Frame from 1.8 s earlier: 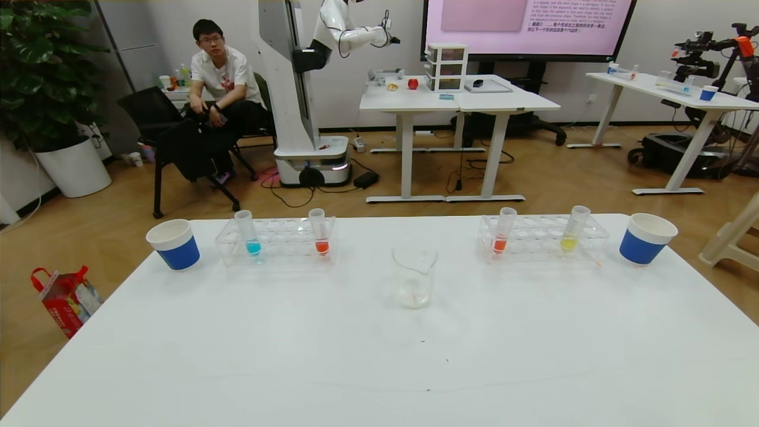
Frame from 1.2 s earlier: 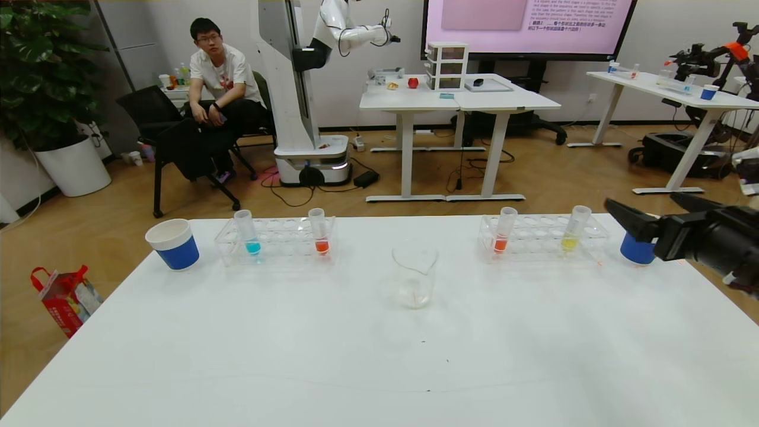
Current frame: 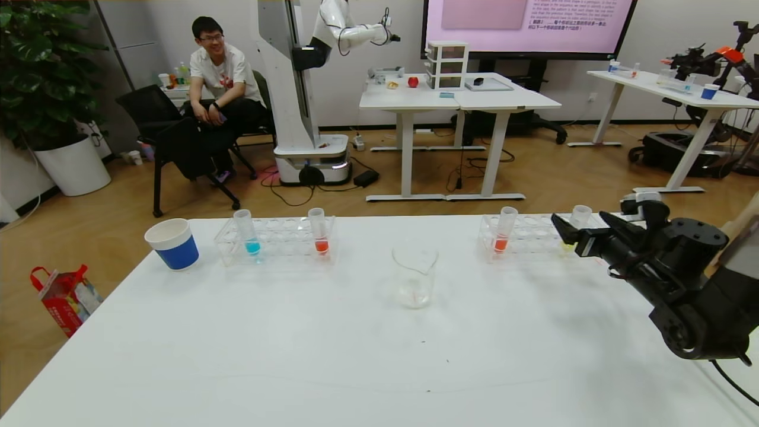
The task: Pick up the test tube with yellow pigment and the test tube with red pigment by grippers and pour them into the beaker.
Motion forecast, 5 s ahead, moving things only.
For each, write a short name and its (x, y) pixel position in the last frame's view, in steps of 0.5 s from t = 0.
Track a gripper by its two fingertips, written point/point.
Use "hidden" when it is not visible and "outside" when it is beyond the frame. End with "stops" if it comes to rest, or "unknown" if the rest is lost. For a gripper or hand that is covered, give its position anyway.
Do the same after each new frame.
test tube with yellow pigment: (574, 232) (574, 232) (575, 231) (577, 225) (581, 201) (575, 190) (523, 174) (472, 173) (456, 186) (439, 199) (429, 208)
right gripper: (553, 215)/(600, 212) (545, 213)/(592, 211) (562, 210)/(586, 212) (564, 204)/(587, 206) (566, 180)/(590, 184) (560, 170)/(584, 172) (503, 158)/(526, 154) (451, 164)/(472, 151) (433, 183)/(448, 168) (416, 203)/(424, 184) (406, 216)/(409, 197)

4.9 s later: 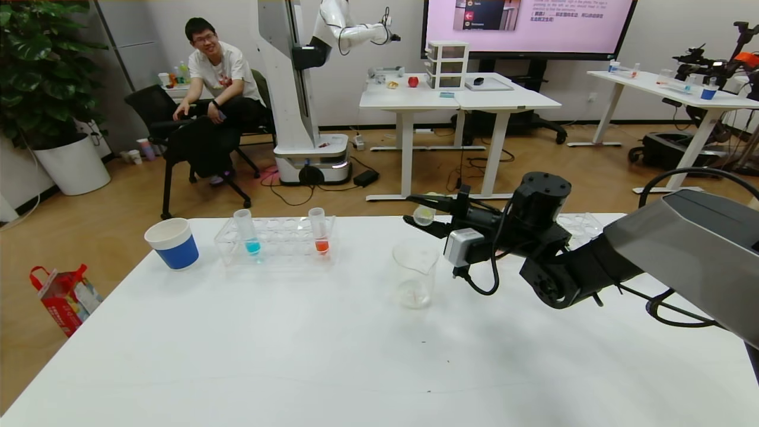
test tube with yellow pigment: (427, 209) (430, 206) (431, 206) (429, 210) (427, 208) (433, 201) (447, 180) (463, 181) (485, 190) (539, 191) (623, 185)
right gripper: (403, 217)/(407, 197) (407, 216)/(410, 198) (410, 218)/(410, 201) (408, 223)/(407, 208) (407, 223)/(405, 209) (411, 214)/(411, 197) (422, 187)/(427, 165) (441, 173)/(457, 160) (465, 171)/(487, 166) (519, 170)/(541, 168) (603, 164)/(626, 163)

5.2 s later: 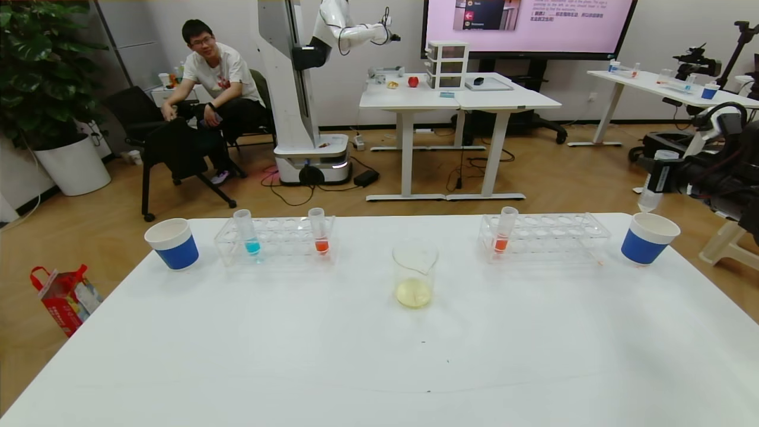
test tube with yellow pigment: (657, 183) (659, 198) (661, 214) (657, 223) (648, 227) (640, 232) stops
right gripper: (637, 161)/(661, 161) (642, 177)/(665, 178) (648, 192)/(669, 194) (630, 189)/(658, 190) (597, 174)/(635, 172) (564, 158)/(613, 154) (597, 111)/(657, 107) (623, 81)/(689, 78) outside outside outside

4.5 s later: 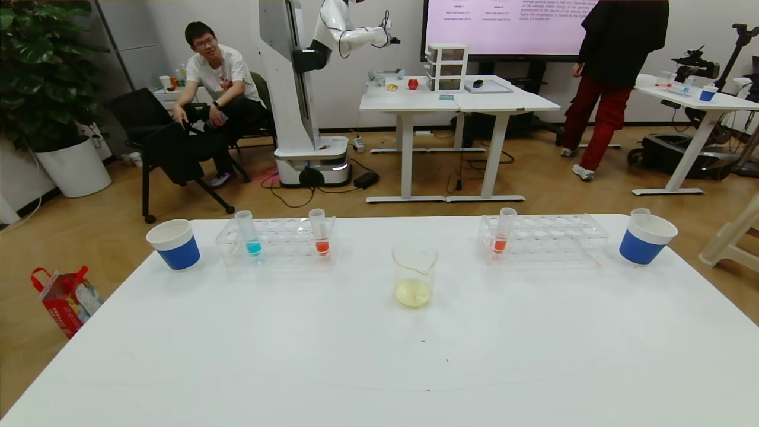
left gripper: outside outside outside outside outside outside (192, 196)/(264, 199) (272, 218)/(333, 218) (292, 230)/(345, 231) (296, 225)/(347, 226) (299, 218)/(348, 219)

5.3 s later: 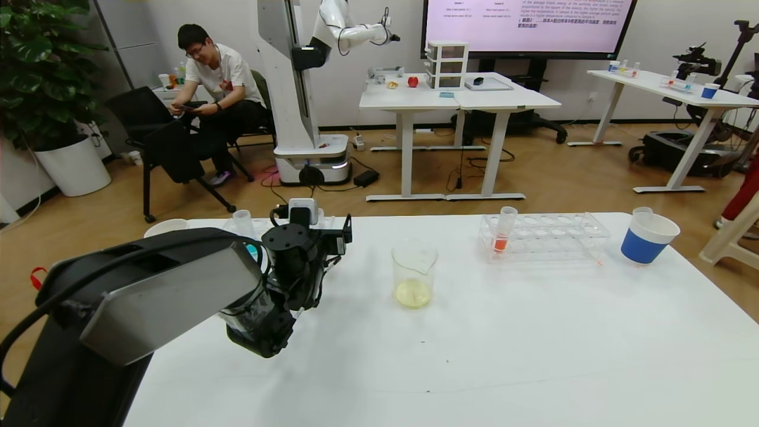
test tube with red pigment: (319, 234) (319, 234) (319, 234) (319, 229) (320, 216) (337, 207) (360, 201) (382, 203) (395, 206) stops
left gripper: (300, 215)/(349, 215) (299, 213)/(347, 213) (303, 212)/(340, 212) (310, 207)/(328, 207) (311, 194)/(328, 194) (328, 186)/(347, 188) (352, 178)/(373, 183) (385, 181)/(401, 195) (409, 188)/(416, 210) (414, 193)/(417, 214) (416, 196)/(416, 217)

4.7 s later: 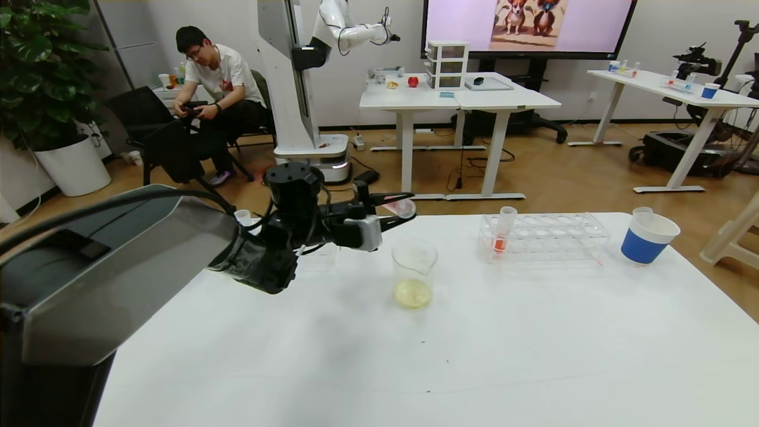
test tube with red pigment: (398, 206) (398, 205) (398, 203) (400, 201) (399, 198) (399, 194) (391, 171) (366, 158) hidden (288, 178) (176, 177)
left gripper: (414, 195)/(416, 215) (416, 197)/(416, 217) (417, 198)/(415, 217) (419, 199)/(416, 217) (419, 199)/(415, 215) (420, 197)/(416, 213) (406, 161)/(409, 179) (358, 135)/(377, 147) (331, 148)/(351, 150) (274, 146)/(293, 147) (160, 144)/(179, 146)

